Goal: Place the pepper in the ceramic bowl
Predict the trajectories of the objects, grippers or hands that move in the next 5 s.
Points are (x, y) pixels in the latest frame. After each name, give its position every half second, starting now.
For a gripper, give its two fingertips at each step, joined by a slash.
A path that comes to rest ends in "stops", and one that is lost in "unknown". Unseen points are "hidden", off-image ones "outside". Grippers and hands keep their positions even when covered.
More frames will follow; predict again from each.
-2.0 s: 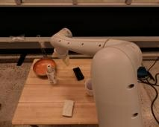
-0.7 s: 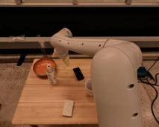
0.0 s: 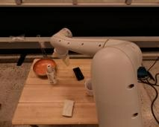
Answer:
robot's right gripper: (66, 66)/(52, 58) (68, 65)/(54, 57) (81, 67)/(66, 59) (93, 69)/(79, 59) (101, 73)/(89, 61) (105, 90)/(97, 73) (102, 110)/(98, 90) (109, 119)/(109, 99) (118, 122)/(119, 102) (113, 115)/(115, 98) (109, 113)/(112, 98)

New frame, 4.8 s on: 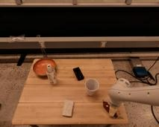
dark red pepper: (110, 110) (109, 107) (111, 97) (112, 87) (114, 77) (99, 66) (85, 59) (72, 57) (58, 59) (51, 61) (45, 63)
robot's right gripper: (110, 114)/(113, 97) (109, 110)/(110, 100) (110, 105)/(111, 103) (116, 93)/(116, 92) (114, 77)/(114, 76) (100, 66)/(99, 65) (85, 59)/(85, 58) (72, 57)/(71, 56) (58, 59)/(57, 58) (48, 64)/(45, 62) (47, 66)/(36, 61)

